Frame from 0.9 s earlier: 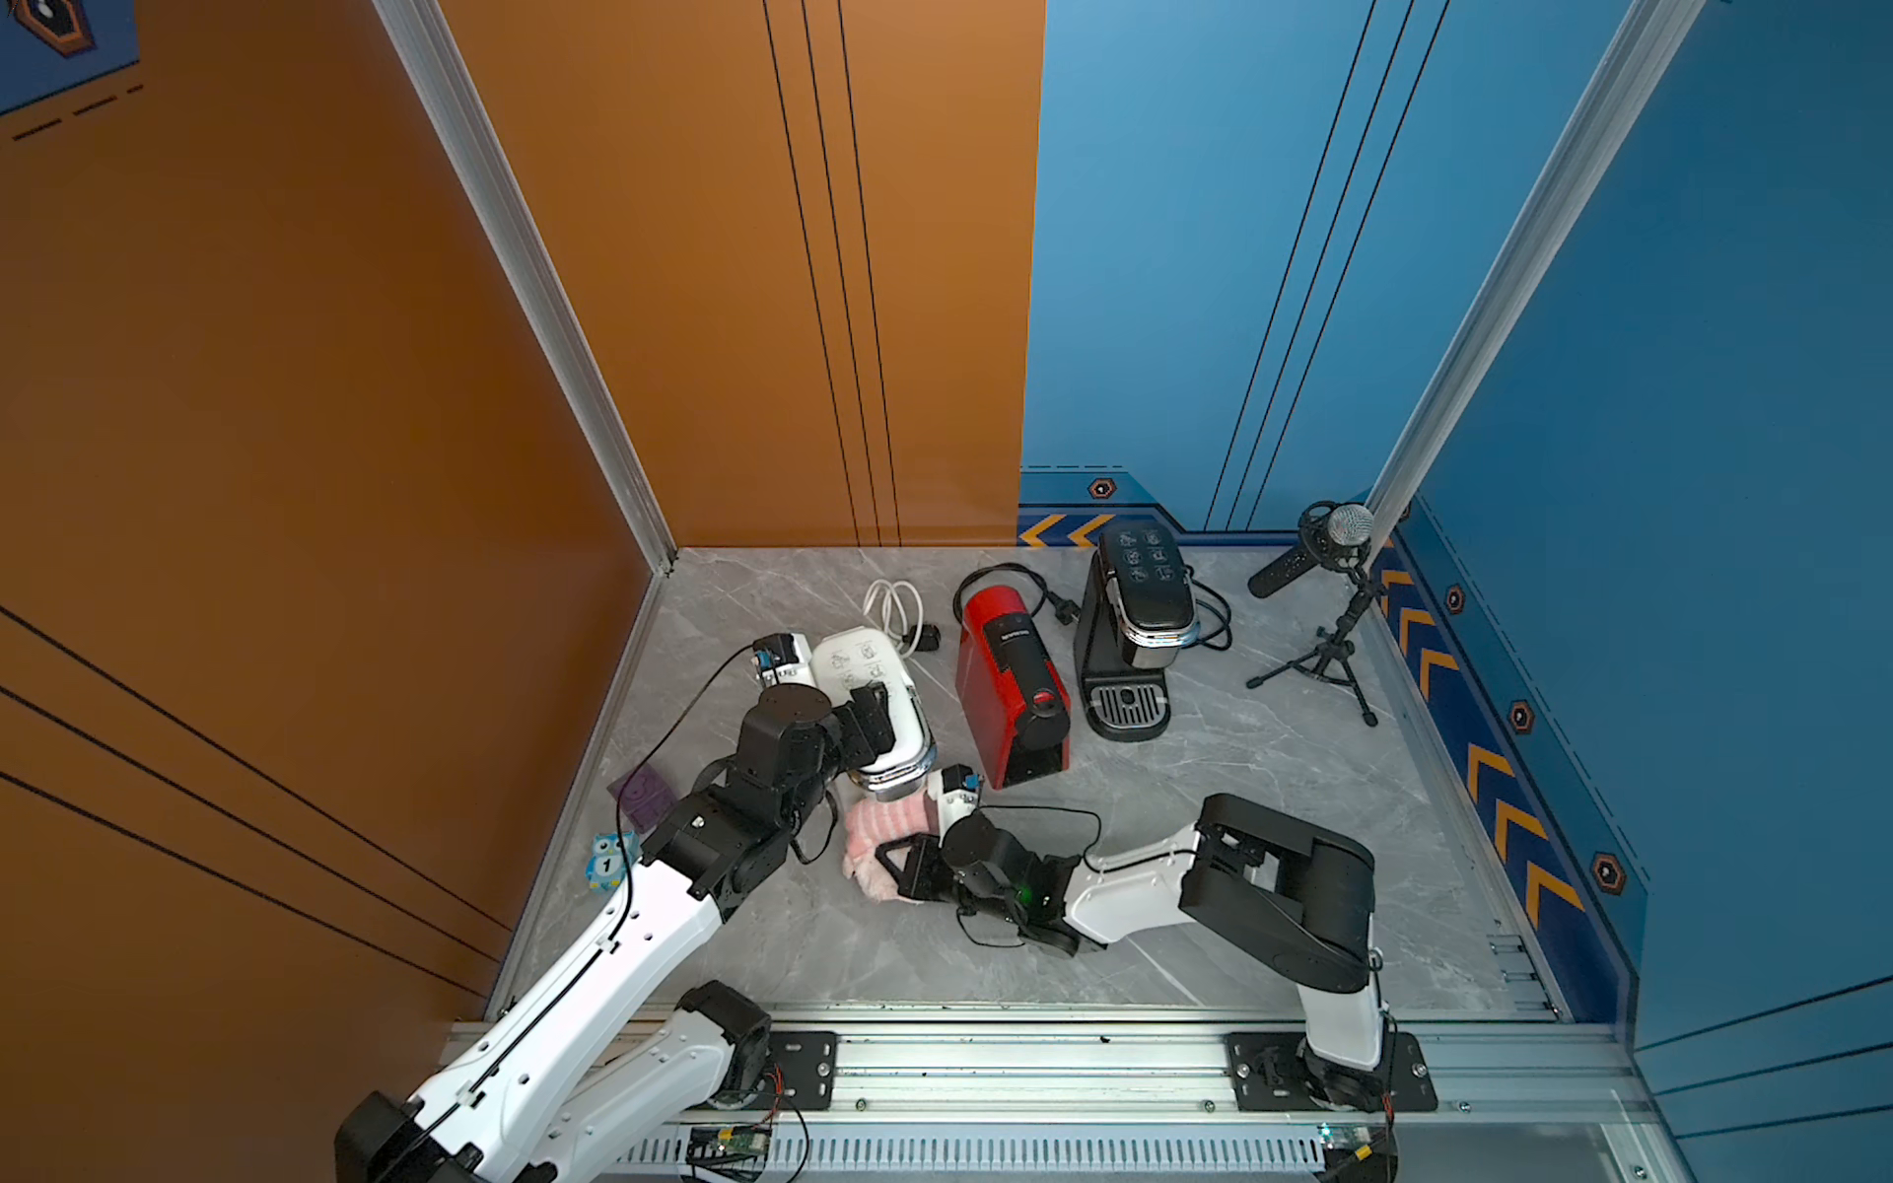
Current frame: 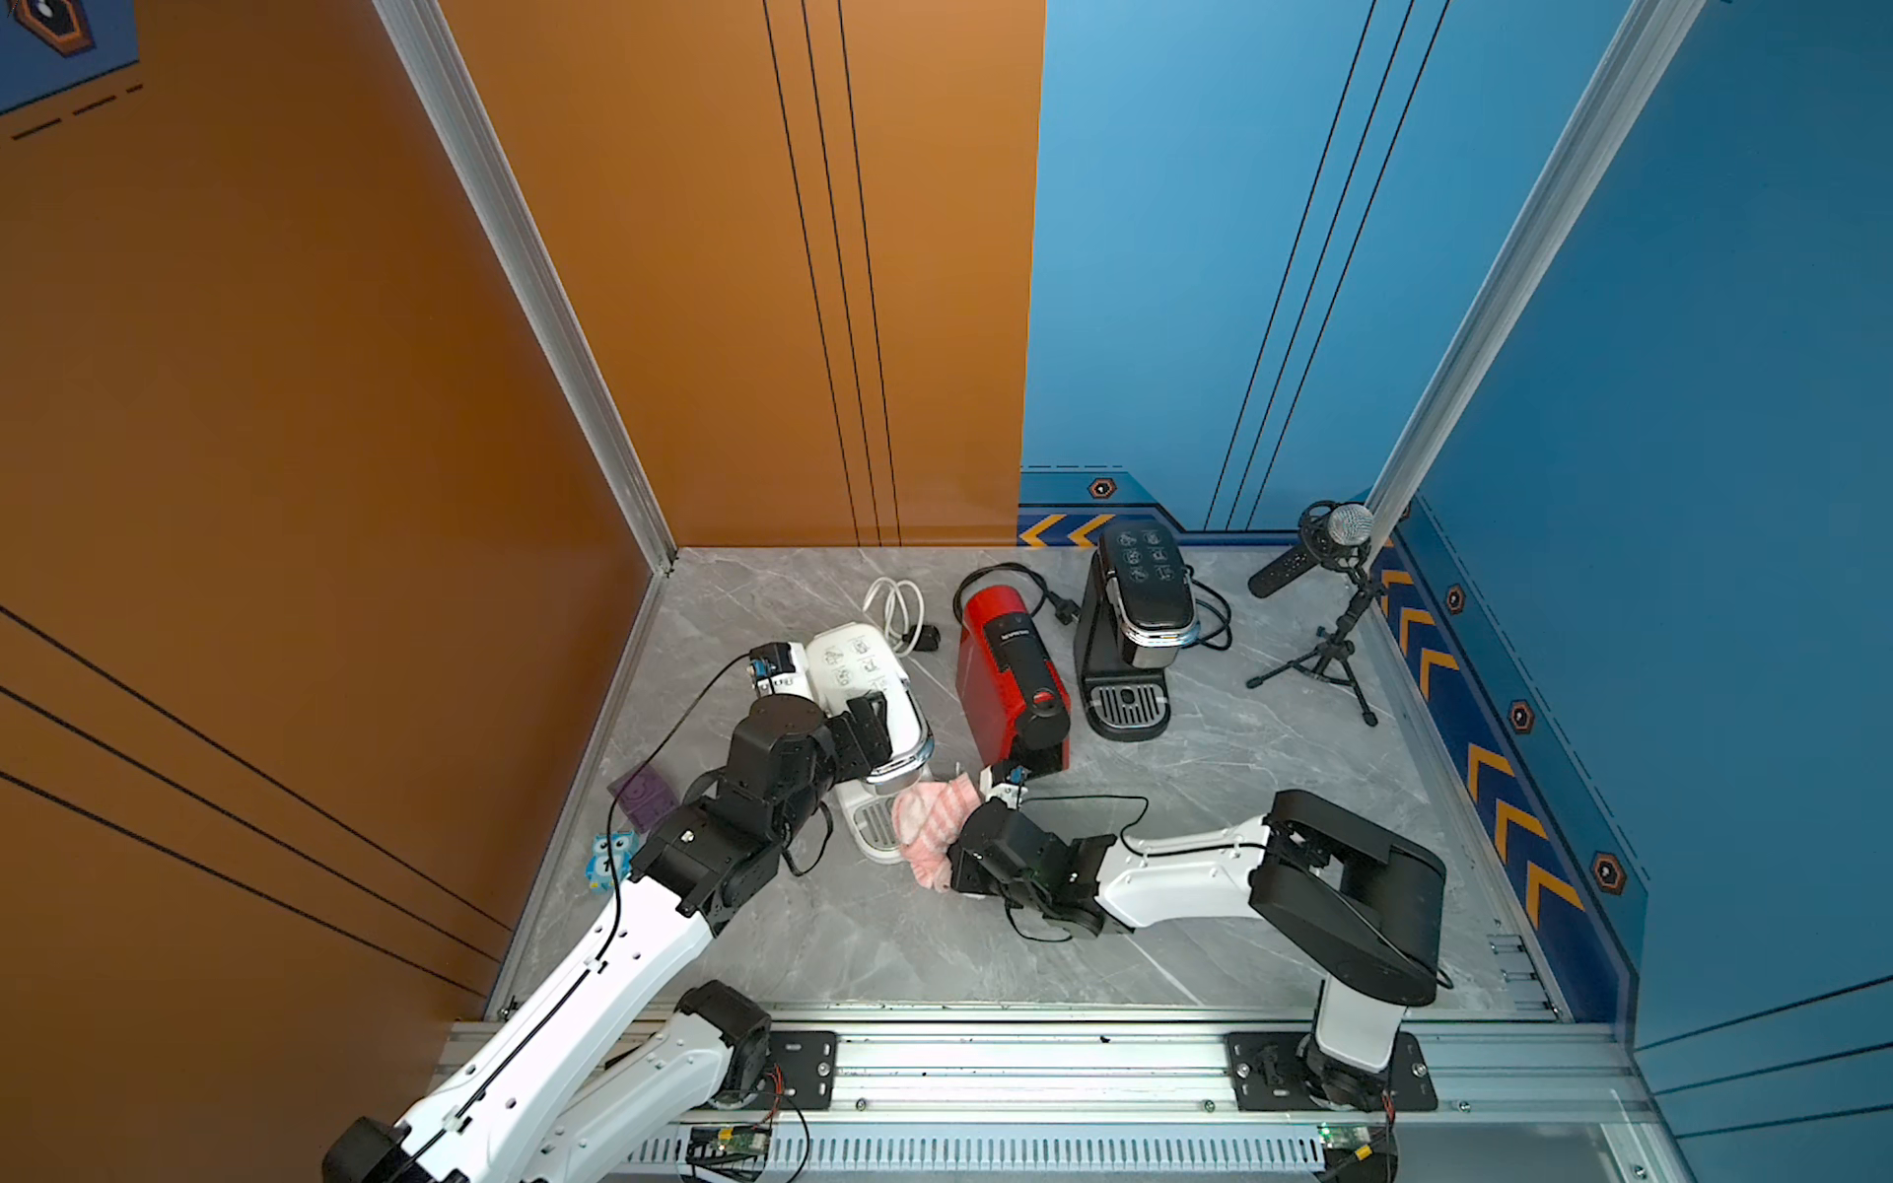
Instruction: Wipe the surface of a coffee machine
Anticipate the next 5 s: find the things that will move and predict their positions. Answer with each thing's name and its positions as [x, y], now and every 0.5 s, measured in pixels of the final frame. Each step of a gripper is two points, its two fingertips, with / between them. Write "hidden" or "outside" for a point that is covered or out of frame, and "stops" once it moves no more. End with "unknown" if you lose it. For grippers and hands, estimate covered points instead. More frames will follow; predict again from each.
pink striped cloth: [935, 828] [943, 804] [938, 801] [910, 856] [1015, 824] [1086, 840] [1107, 845] stops
robot's left gripper: [825, 722]/[885, 705] [826, 725]/[886, 708] [826, 725]/[886, 708] [828, 731]/[889, 715] [806, 762]/[884, 749] [806, 745]/[887, 735] [771, 687]/[861, 686] [715, 675]/[800, 660] [688, 712]/[762, 687] [711, 713]/[786, 699] [731, 726]/[802, 720]
robot's right gripper: [953, 849]/[961, 850] [967, 822]/[976, 822] [951, 845]/[960, 844] [888, 895]/[896, 894] [1074, 844]/[1082, 843] [1113, 887]/[1171, 893] [1143, 776]/[1222, 773] [1240, 652]/[1329, 672] [1265, 693]/[1346, 710] [1249, 691]/[1327, 701] [1256, 712]/[1331, 729]

